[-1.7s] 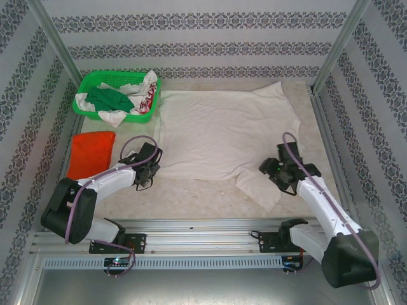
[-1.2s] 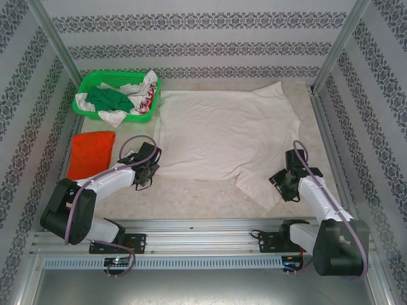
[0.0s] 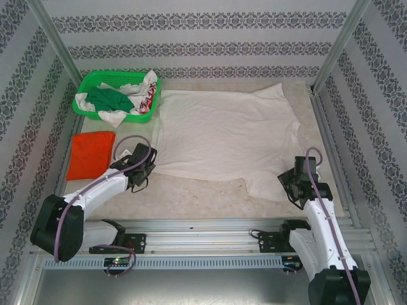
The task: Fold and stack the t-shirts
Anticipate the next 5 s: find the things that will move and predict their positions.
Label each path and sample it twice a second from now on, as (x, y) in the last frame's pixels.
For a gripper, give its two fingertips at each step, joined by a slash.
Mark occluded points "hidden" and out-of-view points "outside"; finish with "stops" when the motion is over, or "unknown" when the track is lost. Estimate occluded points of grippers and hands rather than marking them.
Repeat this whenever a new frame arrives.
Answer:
white t-shirt: (230, 139) (230, 138) (231, 138) (231, 138) (230, 138) (230, 138) (229, 138) (229, 138) (227, 133) (226, 130) (226, 129)
left gripper: (153, 169)/(151, 167) (152, 165)/(151, 163) (151, 161)/(150, 159) (150, 159)/(149, 157) (149, 161)/(148, 159) (149, 162)/(147, 160) (149, 159)/(147, 157) (149, 155)/(148, 153) (150, 151)/(149, 149) (154, 143)/(152, 141) (156, 137)/(155, 135)
right gripper: (280, 182)/(287, 191) (280, 182)/(286, 192) (279, 183)/(286, 193) (276, 184)/(285, 195) (267, 191)/(280, 204) (263, 189)/(276, 200) (265, 183)/(274, 189) (268, 175)/(271, 177) (266, 158)/(268, 160) (266, 146)/(268, 147) (266, 136)/(268, 138)

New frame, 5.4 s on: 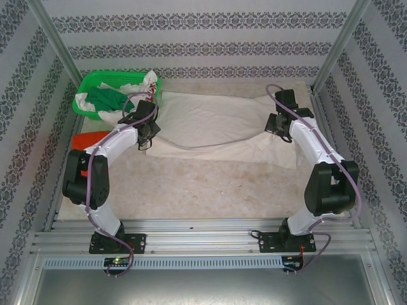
left gripper: (157, 135)/(156, 133) (158, 133)/(156, 131) (157, 132)/(156, 130) (157, 130)/(156, 128) (159, 129)/(158, 127) (159, 129)/(158, 128) (160, 133)/(160, 130) (162, 138)/(167, 132) (164, 144)/(174, 134) stops
right gripper: (265, 131)/(267, 133) (265, 127)/(267, 129) (266, 126)/(267, 128) (266, 125)/(268, 126) (265, 125)/(267, 127) (265, 125)/(267, 127) (267, 125)/(271, 128) (273, 134)/(281, 141) (279, 144)/(292, 154) (285, 146)/(298, 158) (284, 144)/(298, 155)

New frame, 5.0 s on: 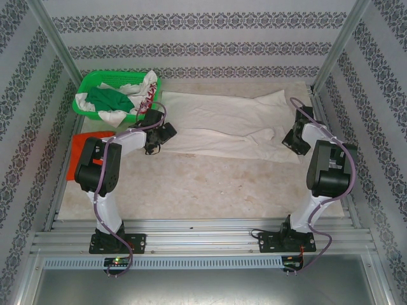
white t-shirt: (226, 126) (226, 126) (226, 126) (226, 127) (222, 135) (220, 140) (219, 140) (221, 146) (223, 152) (225, 159) (225, 159)
left gripper: (163, 145)/(175, 134) (162, 145)/(174, 133) (161, 145)/(172, 133) (160, 147)/(171, 135) (155, 155)/(167, 144) (156, 148)/(168, 137) (159, 142)/(172, 133) (160, 141)/(173, 133) (161, 138)/(173, 130) (162, 134)/(174, 126) (160, 137)/(172, 130)
right gripper: (284, 144)/(298, 155) (284, 139)/(298, 149) (282, 143)/(297, 155) (274, 151)/(290, 164) (276, 158)/(290, 171) (256, 145)/(270, 152) (241, 141)/(256, 146) (241, 143)/(256, 149) (242, 138)/(257, 144) (244, 133)/(258, 140) (215, 145)/(230, 149)

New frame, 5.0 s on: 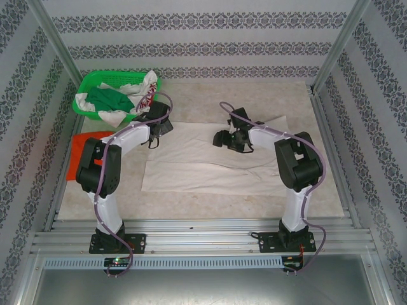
white t-shirt: (225, 159) (235, 154) stops
left gripper: (160, 137)/(172, 130) (169, 128)/(178, 121) (181, 116)/(189, 111) (178, 118)/(186, 113) (177, 116)/(184, 111) (177, 116)/(185, 111) (177, 113)/(184, 108) (177, 113)/(184, 108) (177, 116)/(184, 111) (179, 116)/(183, 113) (181, 116)/(184, 114)
right gripper: (215, 145)/(230, 149) (228, 140)/(244, 146) (230, 138)/(245, 144) (231, 142)/(246, 147) (230, 143)/(245, 149) (237, 140)/(252, 146) (254, 128)/(267, 136) (253, 130)/(266, 138) (258, 126)/(271, 134) (272, 116)/(284, 124) (284, 112)/(294, 120)

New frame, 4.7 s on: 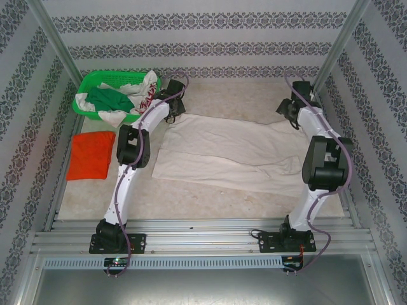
white t-shirt: (235, 154) (235, 154) (235, 154) (236, 153) (237, 154) (237, 159) (237, 164) (237, 167) (237, 170) stops
left gripper: (179, 116)/(183, 114) (182, 116)/(184, 114) (180, 114)/(182, 112) (177, 112)/(179, 110) (173, 114)/(175, 112) (166, 123)/(168, 122) (161, 134)/(163, 132) (159, 141)/(161, 139) (157, 147)/(159, 145) (155, 151)/(157, 149) (155, 159)/(157, 157)
right gripper: (278, 112)/(289, 120) (288, 112)/(298, 119) (290, 114)/(297, 119) (292, 116)/(296, 119) (293, 122)/(296, 124) (295, 134)/(297, 136) (296, 144)/(298, 146) (297, 152)/(299, 154) (297, 160)/(299, 162) (295, 165)/(297, 167) (292, 174)/(294, 176)

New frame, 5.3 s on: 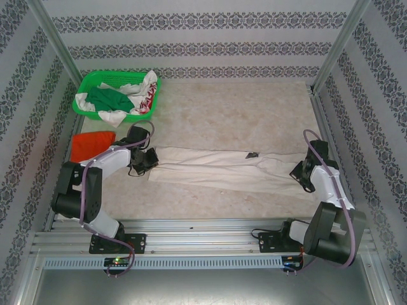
white t-shirt: (235, 171) (235, 171) (234, 170) (234, 170) (234, 170) (234, 170) (233, 170) (233, 172) (233, 172) (233, 172) (232, 163)
left gripper: (155, 166)/(157, 164) (156, 162)/(158, 160) (153, 150)/(155, 148) (154, 151)/(155, 149) (154, 149)/(156, 147) (153, 148)/(155, 146) (150, 147)/(152, 145) (149, 164)/(151, 162) (148, 165)/(156, 160) (156, 164)/(168, 157) (165, 171)/(180, 164)
right gripper: (290, 174)/(292, 176) (292, 170)/(294, 172) (289, 175)/(291, 177) (289, 172)/(291, 174) (290, 169)/(292, 171) (290, 168)/(292, 170) (291, 167)/(293, 169) (291, 168)/(293, 170) (289, 166)/(297, 173) (269, 165)/(281, 174) (251, 147)/(263, 156)

